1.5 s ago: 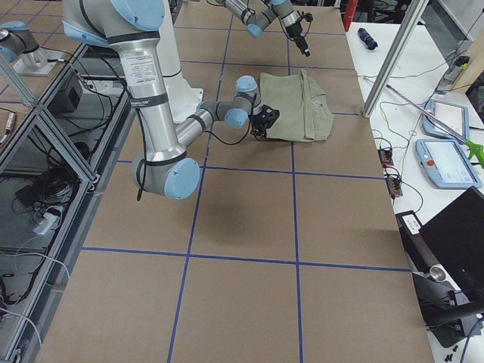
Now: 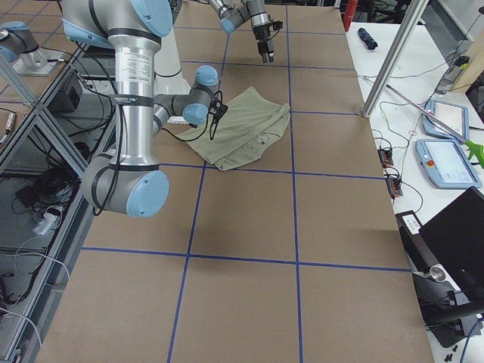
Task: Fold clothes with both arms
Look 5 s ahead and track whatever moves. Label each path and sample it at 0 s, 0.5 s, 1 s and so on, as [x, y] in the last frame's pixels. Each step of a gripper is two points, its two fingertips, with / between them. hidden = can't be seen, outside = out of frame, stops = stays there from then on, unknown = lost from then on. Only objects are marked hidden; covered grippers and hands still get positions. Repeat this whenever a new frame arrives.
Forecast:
olive green shirt: [239, 129] [239, 129] [239, 129] [240, 129] [249, 122] [263, 112] [273, 107] [283, 104] stops
robot's left gripper: [266, 64]/[271, 64] [247, 80]/[253, 84] [244, 86]/[249, 90] [246, 88]/[250, 92] [251, 89]/[252, 90] [280, 76]/[280, 76] [318, 70]/[319, 70] [323, 67]/[326, 68] [313, 57]/[317, 58] [309, 53]/[312, 53] [308, 52]/[311, 52]
robot's right gripper: [205, 116]/[195, 127] [258, 116]/[246, 130] [274, 123]/[262, 137] [275, 125]/[263, 139] [276, 126]/[264, 140] [277, 125]/[265, 139] [277, 121]/[265, 135] [272, 107]/[262, 121] [253, 103]/[246, 116] [242, 100]/[240, 111] [238, 106]/[240, 113]

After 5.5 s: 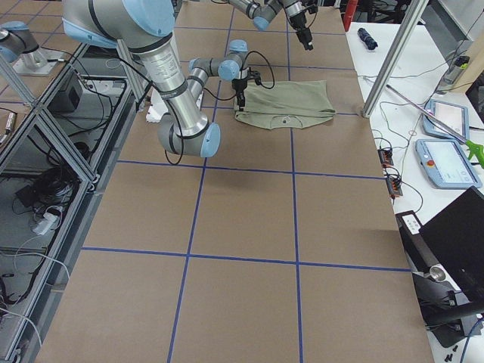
robot's right gripper: [239, 105]/[241, 112] [242, 105]/[244, 111] [242, 105]/[244, 112] [242, 105]/[244, 112] [240, 110]/[243, 117] [239, 122]/[242, 129] [240, 129]/[244, 136] [244, 123]/[246, 131] [249, 120]/[243, 129] [250, 123]/[242, 132] [248, 127]/[242, 132]

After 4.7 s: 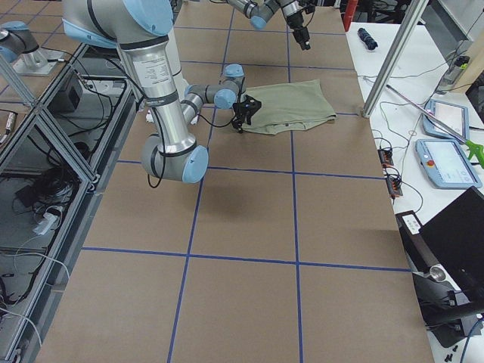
robot's left gripper: [304, 51]/[308, 51] [304, 51]/[308, 51] [304, 52]/[308, 51] [302, 53]/[306, 53] [277, 69]/[282, 68] [240, 80]/[245, 81] [226, 84]/[232, 87] [227, 86]/[231, 87] [228, 84]/[229, 84] [223, 75]/[223, 75] [248, 66]/[248, 65]
robot's right gripper: [249, 125]/[241, 132] [247, 127]/[242, 132] [246, 125]/[242, 129] [243, 125]/[243, 126] [236, 120]/[235, 121] [232, 117]/[231, 117] [232, 117]/[231, 118] [232, 117]/[231, 118] [230, 115]/[230, 116] [225, 108]/[224, 109] [250, 102]/[249, 103]

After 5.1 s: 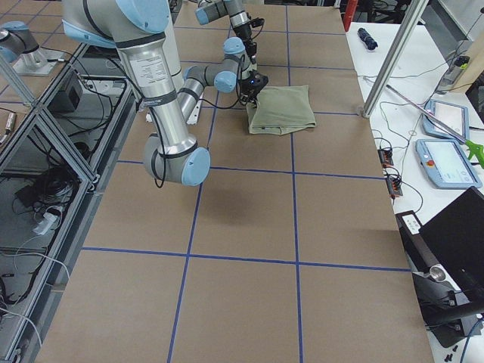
olive green shirt: [280, 108] [284, 107] [289, 107] stops
robot's left gripper: [255, 65]/[255, 65] [280, 65]/[280, 65] [300, 69]/[300, 69] [317, 63]/[322, 64] [320, 55]/[325, 57] [318, 44]/[321, 46] [319, 37]/[322, 40] [318, 35]/[322, 37] stops
robot's right gripper: [257, 103]/[256, 104] [286, 107]/[285, 108] [302, 113]/[301, 114] [327, 113]/[322, 125] [336, 121]/[331, 136] [314, 107]/[310, 117] [293, 101]/[293, 101] [293, 104]/[293, 104] [296, 112]/[296, 112] [319, 118]/[319, 118] [311, 106]/[311, 106]

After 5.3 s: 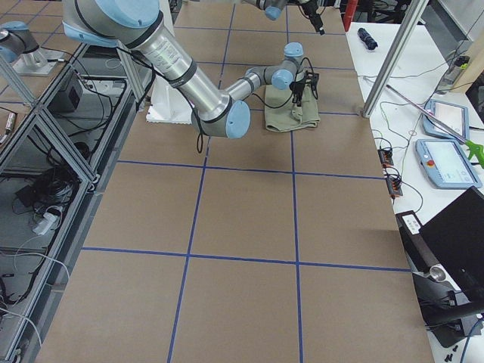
robot's left gripper: [318, 33]/[322, 36] [318, 33]/[322, 36] [317, 32]/[320, 35] [316, 32]/[320, 34] [315, 32]/[319, 35] [313, 25]/[314, 30] outside/[314, 2] outside outside outside outside
robot's right gripper: [298, 106]/[298, 106] [285, 109]/[285, 109] [295, 116]/[295, 116] [320, 124]/[320, 124] [328, 122]/[328, 122] [330, 155]/[330, 155] [335, 195]/[335, 195] [322, 213]/[322, 213] [318, 213]/[318, 215] [314, 204]/[319, 226] [311, 205]/[316, 230]

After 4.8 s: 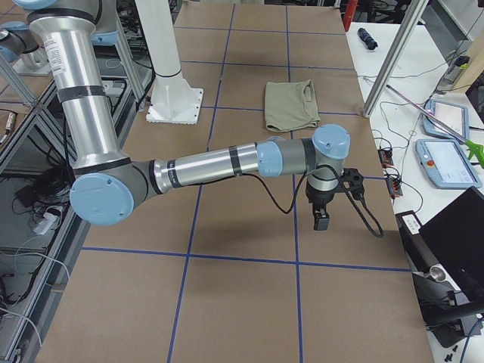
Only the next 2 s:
robot's right gripper: [312, 204]/[317, 228] [305, 212]/[309, 237] [302, 216]/[305, 242] [298, 220]/[300, 246] [295, 223]/[296, 248]

